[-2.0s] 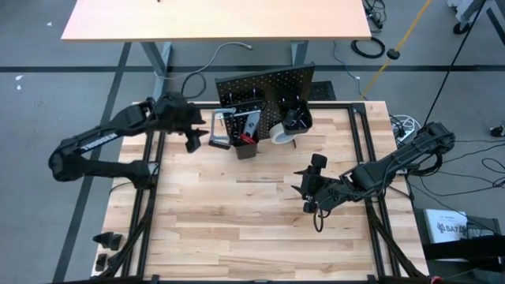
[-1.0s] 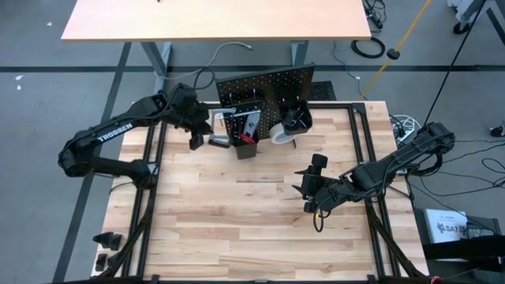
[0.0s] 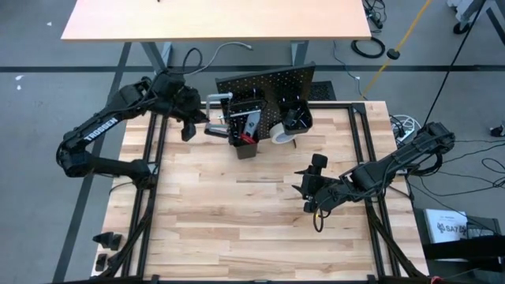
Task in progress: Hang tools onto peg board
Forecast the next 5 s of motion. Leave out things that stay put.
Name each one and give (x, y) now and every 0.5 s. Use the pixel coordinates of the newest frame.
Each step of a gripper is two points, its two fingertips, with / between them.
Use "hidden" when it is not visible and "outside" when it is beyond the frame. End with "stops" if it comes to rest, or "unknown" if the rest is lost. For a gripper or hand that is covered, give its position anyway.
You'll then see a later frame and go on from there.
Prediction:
grey hacksaw with black handle: (216, 117) (209, 121) (218, 142) (232, 153) (238, 155) (233, 156) (239, 159) (246, 161) (248, 161) (250, 157) (254, 148)
robot's left gripper: (209, 120)/(209, 120) (202, 124)/(202, 125) (210, 143)/(210, 144) (226, 157)/(225, 158) (231, 157)/(231, 157) (224, 158)/(224, 158) (233, 162)/(233, 163) (238, 164)/(238, 165) (238, 166)/(237, 167) (226, 159)/(225, 167) (206, 147)/(204, 156)
robot's right gripper: (292, 185)/(295, 173) (289, 185)/(291, 173) (277, 148)/(280, 135) (256, 130)/(259, 117) (251, 130)/(255, 118) (259, 153)/(259, 135) (259, 153)/(259, 137) (257, 155)/(258, 144) (258, 149)/(259, 148) (269, 143)/(269, 141) (288, 136)/(288, 134)

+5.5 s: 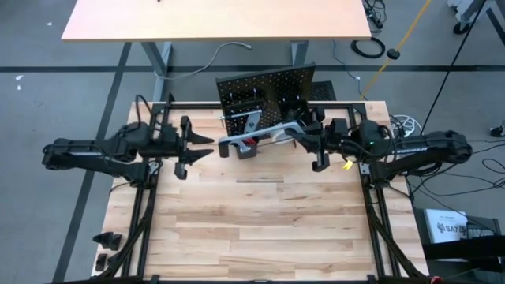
grey hacksaw with black handle: (257, 139) (252, 140) (251, 137) (250, 133) (244, 123) (238, 114) (239, 114) (237, 111) (239, 111) (232, 119) (223, 128)
robot's left gripper: (214, 141)/(214, 150) (225, 147)/(224, 156) (225, 147)/(224, 155) (223, 143)/(223, 148) (214, 134)/(215, 139) (213, 123)/(214, 127) (212, 122)/(213, 125) stops
robot's right gripper: (290, 132)/(290, 130) (284, 133)/(283, 131) (284, 131)/(284, 129) (283, 132)/(283, 128) (287, 149)/(288, 132) (293, 142)/(299, 126) (295, 135)/(302, 120) stops

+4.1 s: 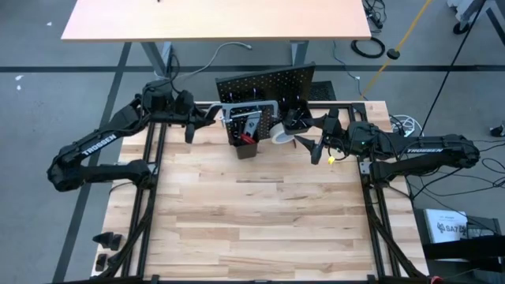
grey hacksaw with black handle: (240, 111) (231, 121) (221, 130) (210, 141) (197, 151) (193, 152) (193, 152) (193, 152) (193, 152) (190, 151) (187, 149)
robot's left gripper: (215, 118)/(215, 121) (214, 119)/(215, 122) (214, 117)/(215, 123) (214, 116)/(215, 123) (213, 119)/(214, 126) (203, 136)/(206, 143) (195, 143)/(196, 151) (191, 153)/(191, 160) (188, 155)/(189, 162) (187, 158)/(187, 160) (182, 157)/(182, 157)

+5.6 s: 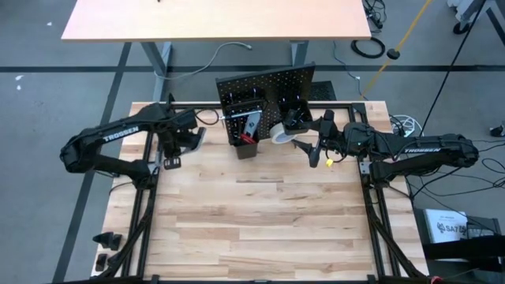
grey hacksaw with black handle: (183, 148) (200, 169) (214, 193) (223, 212) (228, 209) (233, 208) (244, 200) (255, 183) (260, 167) (257, 165) (256, 162)
robot's left gripper: (175, 157)/(175, 157) (190, 181)/(190, 181) (203, 206)/(202, 206) (208, 224)/(208, 224) (214, 222)/(214, 222) (218, 219)/(218, 220) (211, 213)/(208, 217) (211, 181)/(207, 188) (213, 169)/(211, 176) (218, 169)/(217, 177) (223, 165)/(222, 171)
robot's right gripper: (291, 140)/(297, 124) (291, 167)/(288, 148) (263, 187)/(257, 167) (249, 198)/(241, 180) (244, 202)/(238, 188) (244, 201)/(242, 197) (254, 194)/(252, 190) (274, 177)/(274, 173) (283, 168)/(283, 163) (280, 166)/(280, 162) (280, 163)/(280, 158)

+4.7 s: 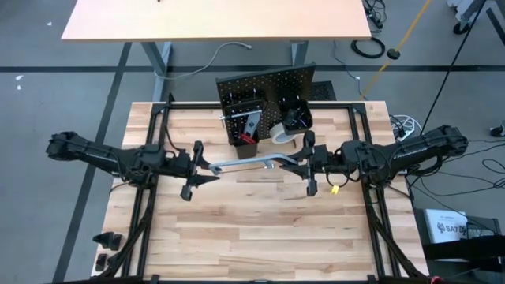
grey hacksaw with black handle: (256, 164) (256, 161) (256, 152) (248, 118) (251, 106) (257, 102) stops
robot's left gripper: (222, 171)/(220, 179) (222, 166)/(222, 167) (220, 161)/(220, 162) (212, 130)/(213, 131) (226, 121)/(226, 122) (224, 111)/(224, 112) (227, 113)/(228, 114) stops
robot's right gripper: (280, 164)/(280, 160) (280, 163)/(280, 158) (282, 169)/(282, 154) (304, 160)/(307, 142) stops

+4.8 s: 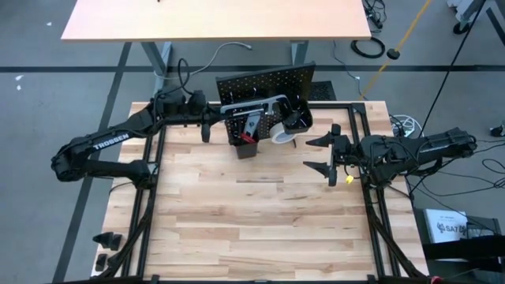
grey hacksaw with black handle: (259, 106) (255, 101) (251, 112) (249, 180) (258, 210) (262, 219) (262, 221) (265, 222) (269, 215) (273, 205) (277, 185)
robot's left gripper: (229, 114)/(229, 114) (228, 111)/(228, 112) (222, 112)/(222, 112) (211, 164)/(211, 164) (225, 189)/(225, 190) (234, 191)/(233, 191) (234, 191)/(233, 192) (236, 192)/(235, 193) (242, 190)/(241, 190) (243, 179)/(238, 182) (230, 159)/(225, 163)
robot's right gripper: (303, 162)/(305, 144) (303, 162)/(305, 144) (303, 163)/(305, 145) (310, 177)/(304, 154) (268, 181)/(270, 163) (258, 202)/(261, 188) (259, 211)/(260, 202) (262, 214)/(262, 211) (260, 214)/(260, 211) (258, 195)/(258, 194) (265, 171)/(265, 170)

